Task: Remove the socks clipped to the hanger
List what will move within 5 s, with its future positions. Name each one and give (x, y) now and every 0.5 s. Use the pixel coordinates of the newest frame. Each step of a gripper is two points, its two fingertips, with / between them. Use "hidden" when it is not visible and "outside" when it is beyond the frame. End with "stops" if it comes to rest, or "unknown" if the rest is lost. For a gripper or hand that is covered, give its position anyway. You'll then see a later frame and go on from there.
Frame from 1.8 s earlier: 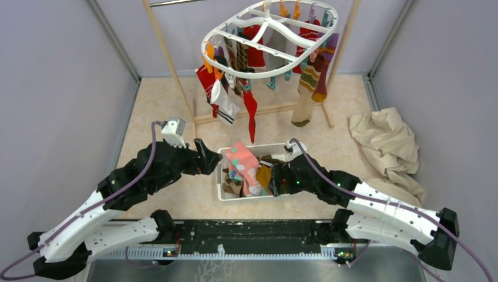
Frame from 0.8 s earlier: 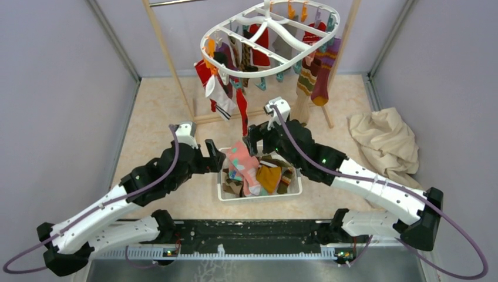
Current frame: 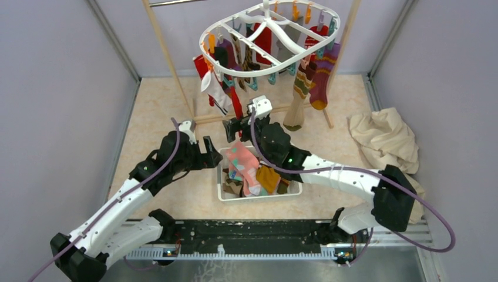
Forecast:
black sock: (220, 64) (222, 64) (222, 66) (223, 69) (221, 91) (231, 106) (249, 112) (266, 118) (277, 115) (282, 112) (277, 115)
plain red sock: (236, 106) (230, 105) (246, 106) (263, 107) (294, 103) (315, 94) (325, 82) (336, 70) (335, 67) (333, 67) (323, 66)
red patterned sock: (205, 76) (204, 75) (206, 79) (208, 83) (222, 99) (242, 109) (263, 111) (285, 113) (294, 110) (300, 108) (292, 105)
white sock with black stripes: (215, 92) (212, 90) (217, 94) (222, 98) (240, 110) (262, 111) (285, 104) (308, 97) (317, 91) (323, 88) (313, 103)
purple sock with orange toe: (228, 60) (231, 64) (230, 65) (229, 65) (224, 80) (229, 93) (241, 102) (253, 111) (262, 112) (268, 112) (263, 112)
robot's left gripper: (201, 158)/(221, 156) (202, 159)/(222, 157) (202, 157)/(221, 156) (200, 155)/(220, 154) (199, 155)/(219, 154) (200, 154)/(220, 152) (206, 150)/(225, 149) (219, 138)/(237, 138) (231, 127)/(249, 129) (253, 117)/(270, 123) (255, 113)/(272, 120)
robot's right gripper: (224, 120)/(246, 111) (223, 116)/(241, 111) (237, 109)/(237, 109) (262, 111)/(263, 111) (299, 100)/(300, 100) (325, 91)/(326, 91) (337, 80)/(337, 80) (338, 70)/(339, 70) (341, 65)/(341, 66) (330, 75)/(341, 80) (318, 87)/(330, 90)

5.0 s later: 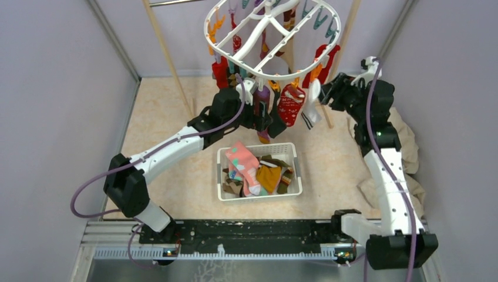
black sock: (276, 115) (276, 115) (279, 115) (281, 114) (277, 113) (274, 113) (273, 115) (273, 115) (269, 115) (265, 115) (264, 115)
plain red sock: (322, 65) (331, 73) (329, 69) (326, 65) (325, 69) (326, 70) (325, 71) (325, 73) (324, 74) stops
red patterned sock: (291, 105) (291, 109) (295, 106) (298, 104) (296, 104) (293, 105) (292, 106) (291, 106) (287, 105) (281, 105) (279, 104)
white sock with black stripes: (312, 104) (313, 93) (318, 89) (321, 86) (320, 88) (318, 90) (318, 91) (316, 92) (313, 93) stops
robot's left gripper: (255, 113)/(272, 120) (254, 112)/(272, 119) (254, 111)/(271, 119) (248, 110)/(266, 117) (238, 110)/(256, 118) (236, 118)/(254, 125) (238, 126)/(254, 135) (238, 131)/(254, 140) (238, 131)/(254, 141) stops
robot's right gripper: (316, 88)/(328, 90) (303, 106)/(313, 102) (275, 129)/(285, 124) (276, 118)/(287, 115) (276, 122)/(287, 120) (276, 121)/(276, 121) (273, 117)/(273, 117) (273, 123)/(288, 117) (269, 131)/(284, 125) (263, 126)/(271, 122) (255, 126)/(269, 120)

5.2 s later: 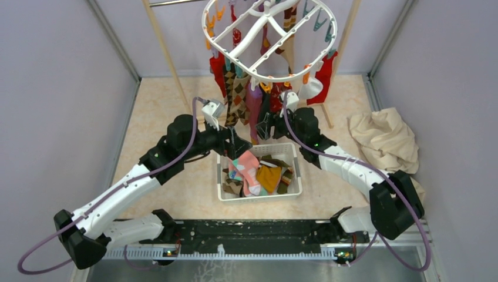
black sock: (265, 115) (266, 114) (269, 114) (277, 112) (277, 117) (277, 118) (277, 121) stops
plain red sock: (322, 78) (322, 73) (323, 68) (331, 65) (325, 67) stops
red patterned sock: (279, 104) (286, 102) (294, 99) (302, 96) (299, 101) (299, 103) stops
white sock with black stripes: (310, 91) (313, 90) (317, 88) (326, 84) (322, 85) stops
purple sock with orange toe: (254, 113) (256, 112) (259, 111) (265, 109) (264, 108) stops
robot's left gripper: (236, 135)/(252, 144) (235, 135)/(251, 145) (235, 135)/(251, 145) (240, 142)/(255, 151) (252, 146)/(263, 155) (258, 142)/(268, 150) (259, 141)/(267, 147) (261, 141)/(266, 145) (259, 147)/(265, 152) (262, 149)/(265, 151) (264, 148)/(264, 148)
robot's right gripper: (256, 126)/(268, 120) (257, 128)/(268, 124) (262, 125)/(262, 125) (267, 122)/(267, 122) (270, 130)/(271, 130) (268, 135)/(269, 135) (269, 142)/(269, 142) stops

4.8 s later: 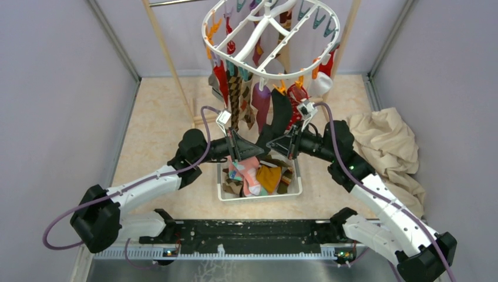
black sock: (275, 122) (273, 122) (271, 120) (270, 120) (269, 121) (269, 121) (269, 122) (270, 122) (270, 124) (261, 140) (244, 167)
plain red sock: (324, 69) (328, 70) (329, 69) (331, 70) (327, 71) (327, 68) (328, 62) (329, 58) stops
red patterned sock: (296, 106) (297, 106) (295, 108) (293, 108) (295, 108) (296, 105) (297, 103) (299, 100) (300, 96) (300, 98) (298, 101)
white sock with black stripes: (320, 87) (321, 87) (320, 86) (320, 85) (319, 85) (321, 82) (324, 77) stops
purple sock with orange toe: (261, 108) (260, 109) (258, 109) (256, 109) (257, 108) (259, 106) (263, 105) (267, 104) (270, 104) (267, 109) (269, 111)
robot's left gripper: (264, 150)/(264, 150) (262, 147)/(262, 147) (262, 142)/(262, 142) (261, 140)/(261, 140) (259, 142)/(259, 142) (257, 142)/(257, 142) (256, 145)/(256, 145) (256, 147)/(256, 147) (256, 148)/(256, 148) (256, 149)/(256, 149) (253, 156)/(253, 156)
robot's right gripper: (267, 143)/(267, 143) (273, 136)/(282, 131) (276, 110)/(288, 103) (271, 96)/(284, 90) (270, 89)/(284, 82) (265, 88)/(280, 81) (266, 80)/(283, 74) (268, 75)/(285, 70) (272, 72)/(287, 67) (277, 72)/(283, 70) (276, 76)/(284, 74)

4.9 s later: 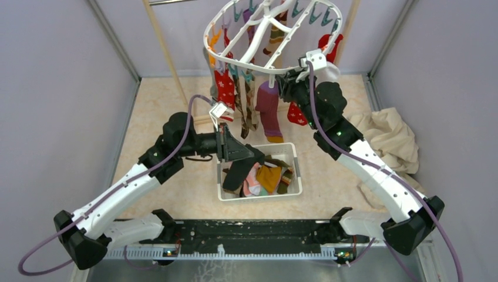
black sock: (242, 167) (254, 162) (253, 177) stops
plain red sock: (328, 56) (326, 61) (326, 67) (324, 69) (324, 80) (323, 86) (320, 89) (315, 93) (305, 100) (306, 99) (322, 86)
red patterned sock: (299, 101) (293, 101) (293, 107) (288, 106) (282, 107) (276, 107) (271, 107) (262, 106) (254, 103) (262, 102) (291, 101)
white sock with black stripes: (328, 76) (322, 82) (320, 86) (318, 90) (311, 93) (304, 97) (297, 102) (288, 104) (278, 103) (283, 102) (305, 93)
purple sock with orange toe: (269, 111) (265, 112) (261, 113) (257, 112) (252, 111) (245, 109) (239, 107) (236, 104) (233, 105) (235, 101) (243, 104)
robot's left gripper: (254, 154)/(254, 154) (252, 167)/(253, 167) (247, 172)/(253, 174) (243, 171)/(255, 174) (234, 158)/(248, 161) (211, 152)/(230, 153) (199, 158)/(216, 153) stops
robot's right gripper: (276, 74)/(283, 72) (274, 83)/(289, 79) (273, 97)/(290, 92) (274, 121)/(289, 114) (255, 137)/(268, 129) (236, 128)/(250, 120) (221, 120)/(236, 113) (213, 99)/(231, 96) (222, 98)/(225, 98) (242, 108)/(242, 108) (266, 102)/(267, 102)

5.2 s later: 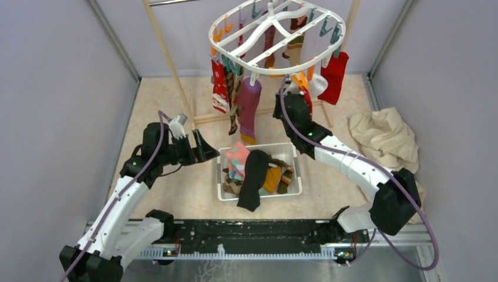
white oval clip hanger: (276, 36) (275, 32) (274, 29) stops
plain red sock: (332, 78) (328, 66) (323, 54) (320, 48) (319, 52) (321, 54) (326, 54) (324, 55) (323, 54) (320, 53) (320, 50)
red patterned sock: (306, 101) (327, 93) (348, 85) (352, 83) (329, 89) (314, 94) (313, 97) (313, 96) (313, 97) (313, 97) (316, 94)
white sock with black stripes: (316, 86) (325, 80) (334, 73) (338, 69) (333, 69) (331, 69) (331, 72) (331, 74) (332, 71) (333, 69) (335, 64)
purple sock with orange toe: (248, 110) (265, 108) (282, 106) (290, 106) (286, 107) (282, 108) (280, 108) (278, 110) (280, 108) (286, 103) (293, 101)
robot's left gripper: (204, 157)/(218, 153) (211, 152)/(225, 149) (226, 150)/(241, 149) (231, 135)/(247, 134) (232, 125)/(249, 126) (230, 124)/(248, 126) (226, 124)/(244, 127) stops
robot's right gripper: (277, 99)/(279, 99) (301, 93)/(303, 93) (315, 92)/(318, 93) (307, 100)/(314, 101) (275, 119)/(287, 115) (249, 114)/(262, 110) (251, 106)/(265, 103) (260, 101)/(274, 99) (252, 107)/(271, 102) (254, 112)/(270, 108) (260, 114)/(265, 113)

